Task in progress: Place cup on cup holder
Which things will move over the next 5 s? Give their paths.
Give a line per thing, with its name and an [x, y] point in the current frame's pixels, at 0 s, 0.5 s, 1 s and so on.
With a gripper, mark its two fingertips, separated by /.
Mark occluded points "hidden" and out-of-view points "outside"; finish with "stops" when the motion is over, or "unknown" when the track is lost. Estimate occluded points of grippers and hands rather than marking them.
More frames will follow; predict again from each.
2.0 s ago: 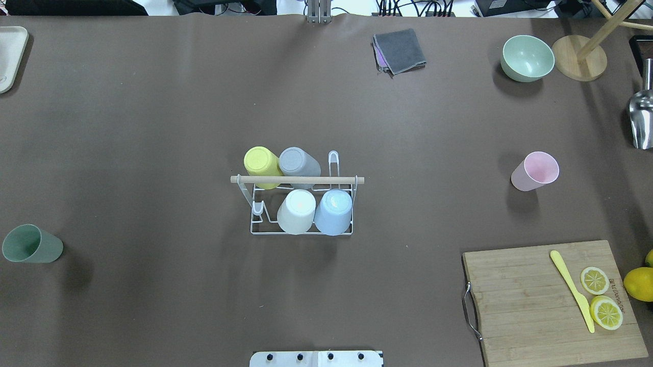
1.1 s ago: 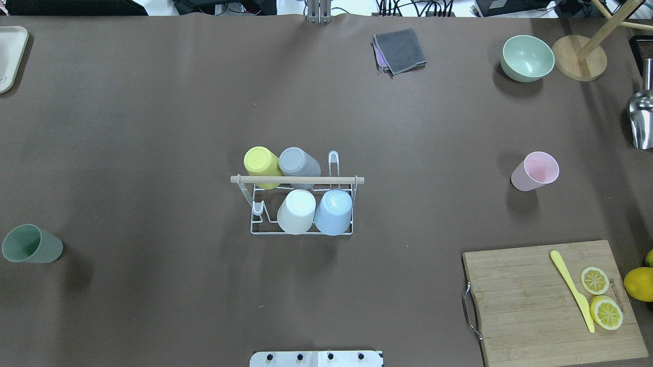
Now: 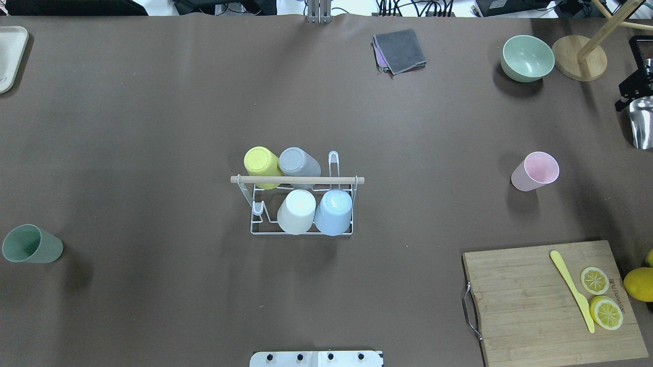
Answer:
robot's right gripper: [620, 109]/outside [572, 112]/[610, 114] [546, 130]/[584, 129] [540, 128]/[578, 129] [522, 124]/[561, 127] [511, 143]/[547, 144] [506, 150]/[541, 150] [509, 150]/[544, 150] [515, 153]/[549, 152] [516, 159]/[549, 158] [513, 164]/[545, 163]

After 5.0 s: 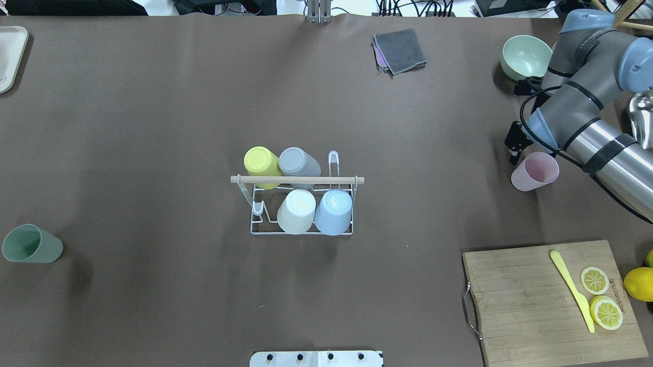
pink cup: [535, 171] [535, 171] [535, 171] [535, 171] [534, 173] [533, 173] [537, 164] [541, 156] [538, 167] [542, 162] [562, 136]
robot's left gripper: outside outside outside outside outside outside/[28, 130] outside/[28, 149] [4, 160]/[45, 169] [23, 177]/[61, 187] [30, 196]/[67, 206] [27, 209]/[65, 219]
robot's right gripper: [513, 164]/[546, 163] [510, 166]/[543, 165] [507, 170]/[540, 169] [508, 175]/[539, 174] [510, 178]/[537, 178] [510, 179]/[535, 179] [513, 169]/[538, 169] [518, 157]/[539, 159] [515, 170]/[530, 173] [529, 149]/[539, 156] [547, 129]/[546, 136]

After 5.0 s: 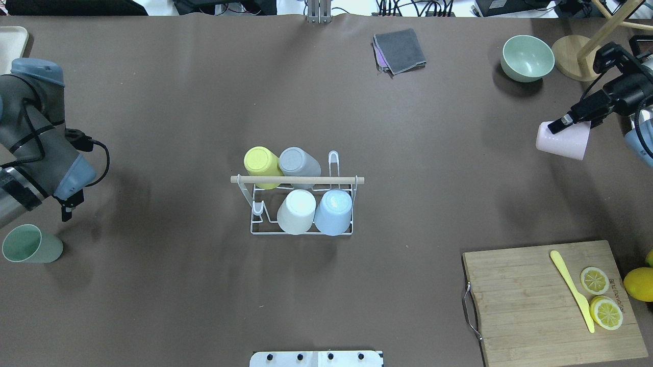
pink cup: [563, 139] [546, 113] [490, 84] [462, 84] [436, 92] [395, 111] [367, 123] [353, 124] [343, 127] [334, 139] [331, 152]
robot's left gripper: [28, 208]/[65, 218] [24, 217]/[61, 227] [29, 220]/[68, 229] [30, 227]/[69, 236] [30, 232]/[68, 240] [24, 235]/[63, 244] [20, 241]/[57, 248] [23, 247]/[53, 252] [23, 248]/[53, 253] [25, 248]/[55, 253] [23, 237]/[54, 242]
robot's right gripper: [547, 132]/[547, 139] [531, 102]/[518, 106] [486, 81]/[465, 75] [463, 83]/[439, 68] [441, 96]/[417, 73] [397, 122]/[375, 95] [366, 136]/[346, 108] [352, 138]/[334, 109] [341, 137]/[325, 106] [329, 159]/[313, 129] [330, 166]/[314, 136]

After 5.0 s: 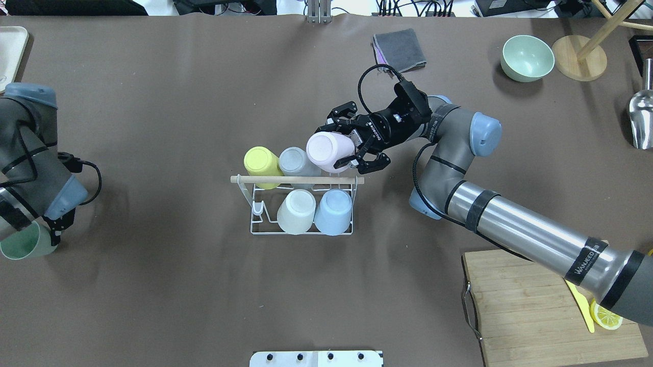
pink cup: [331, 151] [334, 163] stops
green cup: [28, 241] [14, 212] [7, 173] [9, 122] [9, 69] [7, 42] hidden hidden hidden hidden hidden
robot's left gripper: [24, 239]/[55, 244] [11, 213]/[42, 216] outside/[30, 170] [3, 116]/[32, 117] [3, 61]/[32, 60] outside outside outside outside outside [174, 18]/[198, 22]
robot's right gripper: [330, 166]/[314, 136] [341, 163]/[318, 122] [371, 136]/[348, 96] [445, 129]/[411, 99] [526, 158]/[479, 135] [584, 207]/[527, 190] [581, 223]/[537, 225] [577, 216]/[561, 222] [582, 206]/[586, 214] [618, 197]/[638, 200] outside

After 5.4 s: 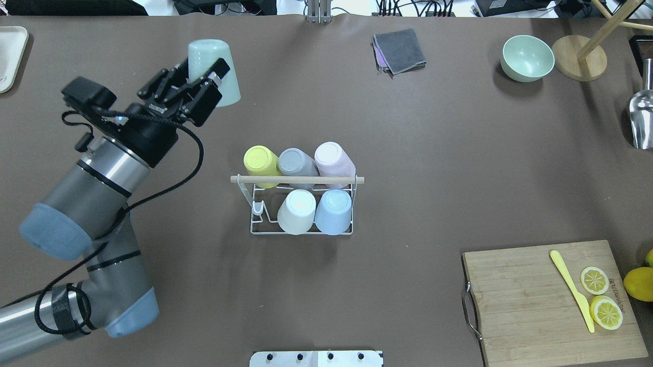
green cup: [214, 73] [240, 148] [244, 165] [247, 172] [250, 178] [252, 182] [253, 186] [252, 187] [256, 205] [260, 218] [259, 217]
robot's left gripper: [210, 80]/[234, 87] [226, 133]/[251, 144] [231, 152]/[255, 163] [229, 158]/[252, 169] [234, 159]/[257, 170] [240, 167]/[263, 179] [240, 171]/[263, 183] [240, 171]/[263, 183] [232, 171]/[264, 189] [218, 152]/[251, 170] [174, 77]/[211, 93]

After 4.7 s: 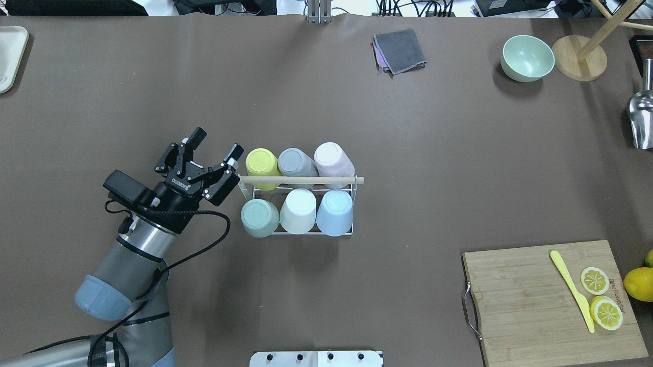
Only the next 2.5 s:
robot's left gripper: [204, 130]/[239, 146] [155, 52]/[194, 67] [109, 20]/[149, 33] [56, 16]/[99, 28] outside/[29, 31] outside

